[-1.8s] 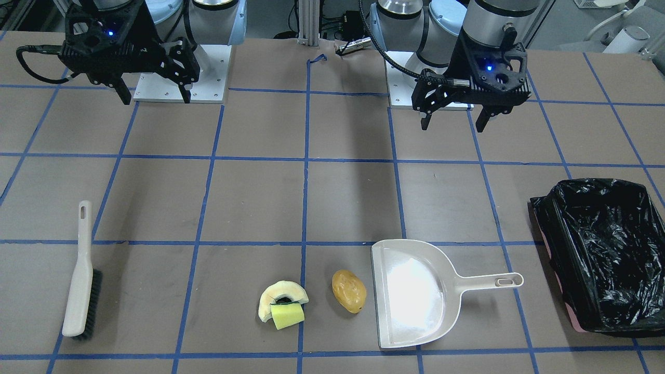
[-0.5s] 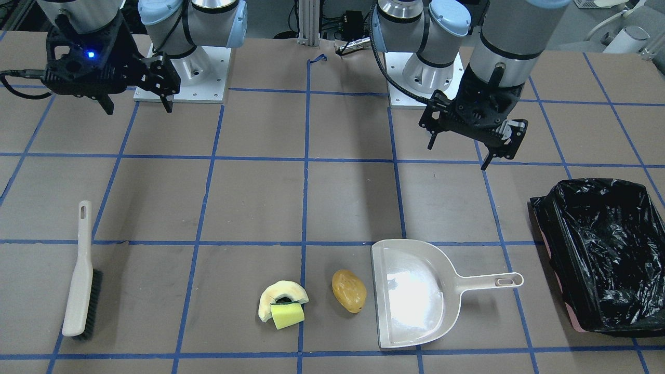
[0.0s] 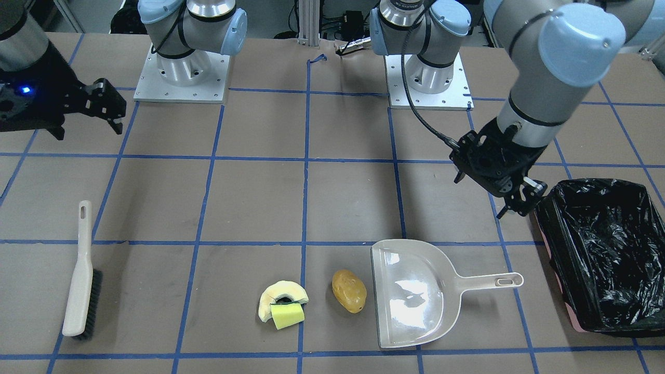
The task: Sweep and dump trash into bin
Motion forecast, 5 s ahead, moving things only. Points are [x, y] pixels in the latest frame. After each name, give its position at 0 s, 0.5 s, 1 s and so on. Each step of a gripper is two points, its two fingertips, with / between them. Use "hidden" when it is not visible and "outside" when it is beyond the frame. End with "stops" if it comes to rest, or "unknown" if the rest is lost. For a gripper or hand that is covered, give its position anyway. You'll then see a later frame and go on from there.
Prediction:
white hand brush: [81, 278] [81, 278] [81, 278] [81, 278] [81, 278] [81, 278] [82, 278] [82, 278] [82, 283] [102, 287] [144, 288]
robot's left gripper: [509, 229]/[474, 194] [515, 274]/[493, 233] [508, 294]/[492, 252] [504, 298]/[490, 256] [506, 303]/[493, 261] [502, 302]/[489, 261] [497, 302]/[486, 263] [492, 296]/[484, 270] [490, 292]/[486, 277] stops
robot's right gripper: [106, 145]/[52, 150] [92, 188]/[41, 193] [101, 214]/[55, 218] [109, 222]/[65, 227] [107, 225]/[65, 229] [110, 227]/[74, 231] [106, 229]/[79, 231] [103, 229]/[82, 231] [98, 230]/[86, 231] [116, 240]/[105, 240] [169, 245]/[157, 246]

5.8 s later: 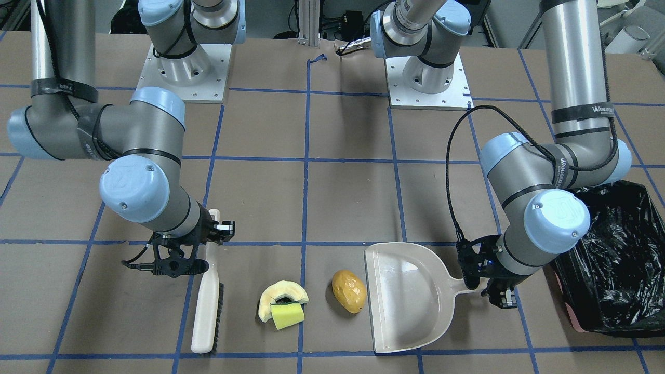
white hand brush: [209, 290] [229, 288] [249, 287] [278, 285] [306, 283] [331, 277] [355, 272] [378, 268] [392, 265] [382, 264] [354, 266]
brown potato: [349, 291] [349, 291] [349, 291] [354, 289] [359, 288] [370, 294] [390, 293] [412, 290] [427, 288] stops
pale curved croissant-like piece: [282, 297] [282, 297] [283, 297] [307, 291] [331, 286] [352, 280] [372, 277] [393, 275] [407, 274] stops
yellow-green sponge: [288, 315] [288, 315] [290, 315] [317, 317] [341, 319] [350, 322] [371, 323] [394, 323] [411, 323] stops
robot's right gripper: [220, 239]/[209, 240] [243, 243]/[232, 243] [263, 238]/[252, 238] [285, 237]/[274, 236] [315, 235]/[305, 235] [343, 228]/[332, 227] [365, 224]/[354, 224] [386, 219]/[376, 219] [406, 215]/[395, 215] [398, 215]/[387, 214] [372, 212]/[361, 210]

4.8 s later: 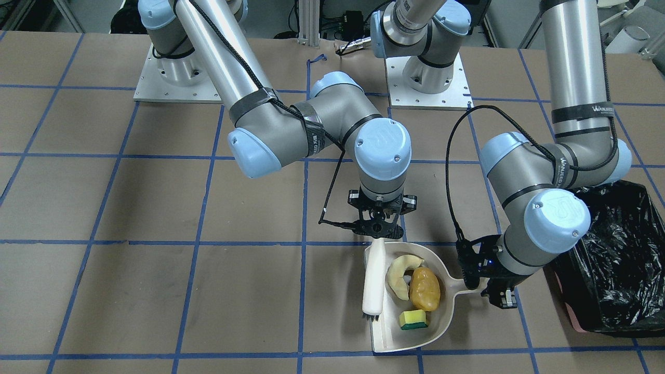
white hand brush: [376, 264] [317, 270] [183, 272] [105, 268] [80, 269] [74, 272] [72, 275] [71, 277] [73, 277] [77, 271] [78, 268]
white dustpan: [421, 295] [424, 297] [435, 298] [475, 292] [548, 265] [614, 237] [642, 222] [660, 214] stops
brown potato: [424, 289] [427, 292] [436, 292] [477, 284] [549, 257] [614, 230] [643, 215] [661, 207] [660, 209] [645, 209] [619, 222]
pale curved croissant-like piece: [402, 275] [405, 277] [413, 278] [449, 269] [517, 244] [581, 218] [615, 205] [636, 198] [638, 198] [630, 193] [603, 204]
yellow-green sponge: [414, 320] [417, 323] [430, 325] [473, 318] [546, 291] [610, 262] [637, 245] [655, 237] [657, 239] [644, 239] [636, 238]
robot's left gripper: [484, 293]/[480, 279] [489, 294]/[484, 280] [498, 294]/[492, 279] [538, 284]/[531, 268] [614, 260]/[605, 245] outside outside outside outside outside outside
robot's right gripper: [386, 213]/[375, 212] [326, 212]/[314, 210] [202, 216]/[189, 214] [129, 212]/[116, 212] [99, 214]/[87, 213] [92, 223]/[80, 223] [89, 228]/[77, 228] [91, 228]/[79, 228] [92, 228]/[80, 228] [94, 229]/[78, 229] [93, 229]/[51, 228]

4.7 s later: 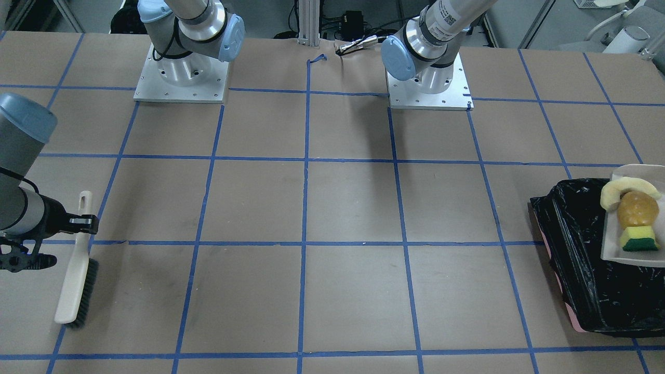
brown potato: [638, 209] [609, 229] [599, 237] stops
pale curved croissant-like piece: [627, 191] [591, 210] [578, 217] stops
yellow-green sponge: [638, 239] [635, 237] [642, 239] [652, 240] [659, 239] [660, 235] [650, 239] [632, 253] [615, 268] [607, 276] [608, 277]
robot's right gripper: [96, 230]/[72, 229] [85, 228]/[39, 227] [61, 208]/[8, 205] [77, 179]/[17, 179] [111, 171]/[51, 172] [138, 168]/[79, 171] [146, 159]/[88, 163] [181, 144]/[125, 152] [188, 138]/[133, 146] [184, 136]/[128, 138] [189, 136]/[134, 139]

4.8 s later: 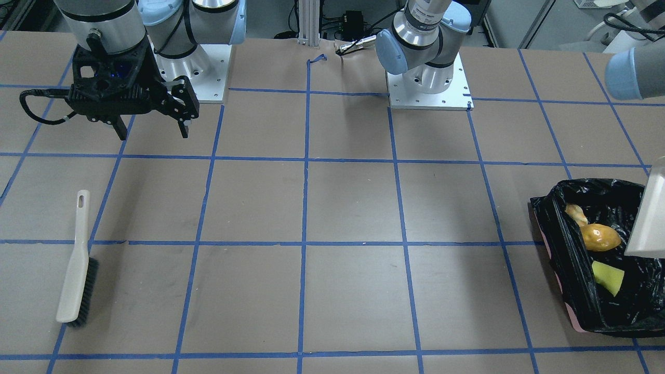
white dustpan: [664, 211] [633, 217] [589, 232] [521, 262] [461, 289] [439, 296] [427, 295] stops
robot's left gripper: outside outside outside [590, 258]/[583, 242] [531, 284]/[524, 268] [505, 292]/[499, 277] [491, 297]/[488, 281] [492, 298]/[490, 283] [495, 299]/[492, 284] [499, 305]/[492, 275] [514, 273]/[498, 235]
robot's right gripper: [185, 136]/[129, 138] [197, 135]/[144, 140] stops

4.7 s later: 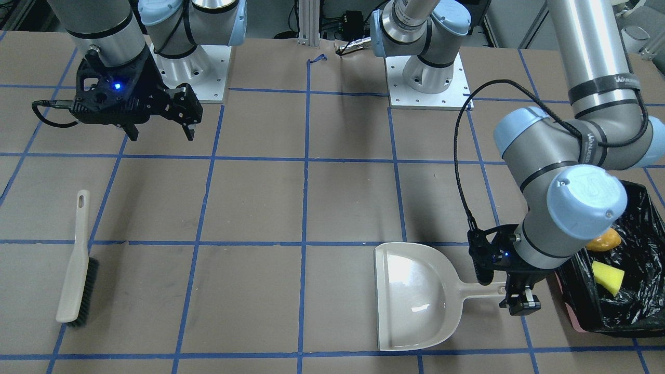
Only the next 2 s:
robot's left gripper: [503, 304]/[493, 267] [521, 248]/[501, 211] [523, 188]/[487, 158] [500, 169]/[451, 149] [508, 140]/[455, 131]
robot's right gripper: [191, 138]/[140, 138] [191, 138]/[140, 138] [191, 138]/[140, 138] [190, 138]/[139, 138] [178, 139]/[125, 137]

